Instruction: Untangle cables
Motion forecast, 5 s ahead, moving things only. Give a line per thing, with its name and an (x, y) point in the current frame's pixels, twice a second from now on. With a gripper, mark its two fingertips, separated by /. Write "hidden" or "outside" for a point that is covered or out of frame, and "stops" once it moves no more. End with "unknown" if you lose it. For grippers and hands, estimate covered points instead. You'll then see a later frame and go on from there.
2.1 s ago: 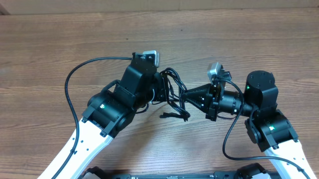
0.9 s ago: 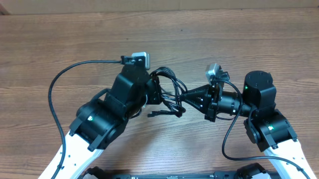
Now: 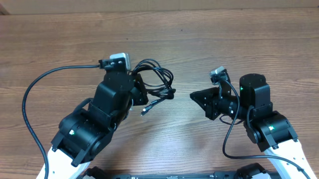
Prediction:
tangled black cables: (154, 86) (152, 97) (162, 98) (167, 99) (168, 99) (166, 99) (164, 98) (145, 102) (159, 103) (169, 104) (172, 106)
robot's left gripper: (139, 77)/(139, 76) (139, 88)/(139, 88) (151, 88)/(151, 88) (156, 89)/(156, 89) (154, 90)/(154, 90) (145, 93)/(145, 93) (146, 94)/(146, 94) (139, 93)/(139, 93) (152, 100)/(152, 100) (159, 102)/(160, 102) (164, 105)/(164, 105)
robot's right gripper: (192, 95)/(192, 95) (180, 101)/(187, 85) (178, 106)/(182, 88) (178, 95)/(179, 92) (179, 92)/(179, 92) (184, 86)/(184, 86) (191, 89)/(191, 89) (203, 89)/(203, 89) (188, 92)/(196, 86) (180, 103)/(188, 87) (181, 101)/(186, 89)

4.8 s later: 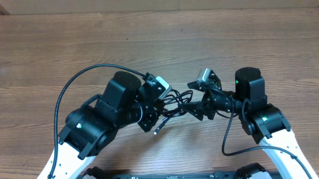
tangled black cables: (172, 106) (171, 106) (172, 106) (173, 105) (173, 104) (174, 102) (174, 99) (175, 93) (160, 97) (159, 98) (163, 102)
robot's left gripper: (164, 105)/(164, 105) (165, 103)/(165, 103) (168, 96)/(169, 96) (164, 99)/(164, 99) (162, 98)/(162, 98) (162, 99)/(162, 99) (156, 94)/(157, 94) (151, 92)/(152, 92) (150, 93)/(150, 93) (149, 94)/(149, 94) (155, 98)/(155, 98)
robot's right gripper: (180, 104)/(187, 86) (183, 96)/(184, 95) (181, 104)/(186, 93) (183, 99)/(184, 99) (183, 97)/(183, 97) (182, 97)/(182, 97) (184, 90)/(184, 90) (207, 84)/(207, 84) (201, 83)/(218, 86) (182, 96)/(195, 83) (178, 110)/(184, 88)

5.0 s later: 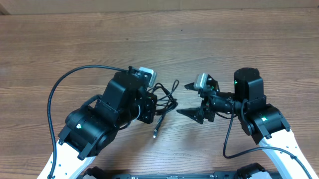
tangled black cables: (163, 102) (168, 101) (169, 99) (169, 98) (169, 100) (168, 103) (170, 102) (176, 100) (178, 99) (175, 100) (174, 100)
robot's left gripper: (155, 98)/(155, 98) (161, 97)/(161, 97) (162, 95)/(162, 96) (162, 95)/(162, 95) (162, 95)/(162, 95) (160, 99)/(160, 99) (162, 99)/(162, 99) (169, 98)/(170, 98) (170, 97)/(170, 97) (173, 91)/(173, 91) (176, 91)/(176, 91)
robot's right gripper: (178, 110)/(184, 88) (177, 109)/(182, 89) (174, 108)/(178, 92) (174, 108)/(178, 92) (173, 108)/(175, 92) (174, 103)/(178, 88) (181, 107)/(189, 83) (186, 99)/(197, 76) (189, 92)/(192, 85) (187, 99)/(189, 94) (186, 100)/(188, 94)

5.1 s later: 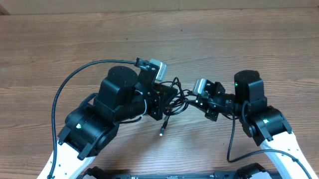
tangled black cables: (174, 100) (173, 99) (172, 99) (185, 93) (177, 96) (174, 99) (183, 99) (188, 103) (188, 103) (189, 100) (194, 95)
robot's left gripper: (176, 91)/(176, 91) (178, 91)/(178, 91) (178, 91)/(178, 91) (171, 93)/(171, 93) (171, 93)/(171, 93) (171, 93)/(171, 93) (181, 97)/(181, 98) (186, 102)/(186, 102) (187, 98)/(187, 98) (189, 93)/(189, 93) (197, 85)/(197, 85)
robot's right gripper: (186, 100)/(187, 94) (184, 99)/(186, 93) (183, 94)/(183, 94) (216, 71)/(216, 71) (233, 78)/(233, 78) (201, 86)/(215, 74) (195, 99)/(206, 76) (201, 90)/(218, 72) (195, 93)/(207, 74) (194, 83)/(207, 67) (194, 73)/(207, 58)

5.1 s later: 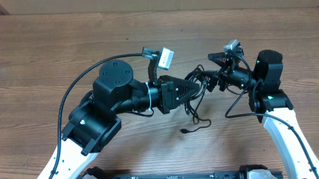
tangled black cables: (195, 94) (198, 97) (201, 99) (203, 102) (200, 103) (187, 98) (183, 93) (187, 91) (195, 98) (199, 98) (194, 93)
robot's left gripper: (198, 86)/(198, 86) (201, 95)/(201, 95) (202, 100)/(202, 100) (202, 101)/(202, 101) (202, 101)/(202, 101) (180, 85)/(180, 85) (178, 83)/(179, 83) (186, 86)/(186, 86) (194, 93)/(194, 93) (198, 96)/(198, 96) (185, 79)/(195, 104)
robot's right gripper: (194, 72)/(207, 57) (197, 56)/(211, 56) (203, 64)/(218, 71) (225, 64)/(239, 76) (222, 68)/(231, 78) (218, 79)/(228, 77) (216, 100)/(223, 81) (213, 102)/(221, 80) (211, 104)/(215, 76) (203, 96)/(203, 93) (204, 87)/(204, 86)

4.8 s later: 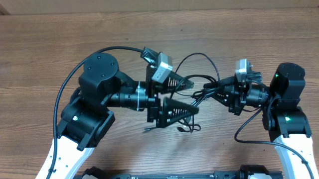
tangled black cables: (196, 93) (190, 93) (194, 91) (199, 90) (198, 82) (194, 89) (192, 96) (191, 97) (190, 99) (178, 102) (177, 103)
robot's left gripper: (194, 86)/(198, 110) (151, 73)/(174, 83) (150, 69)/(171, 89) (175, 87)/(185, 118) (181, 85)/(188, 118) (188, 74)/(192, 109) (200, 78)/(199, 104) (203, 89)/(203, 90) (203, 90)/(203, 91) (190, 74)/(191, 74) (173, 86)/(173, 87)
robot's right gripper: (203, 89)/(204, 88) (204, 87)/(205, 86) (209, 91)/(209, 91) (211, 83)/(211, 83) (207, 73)/(207, 73) (204, 86)/(204, 86) (205, 92)/(205, 92) (205, 91)/(205, 92) (206, 81)/(204, 98) (209, 69)/(203, 86) (205, 81)/(205, 71)

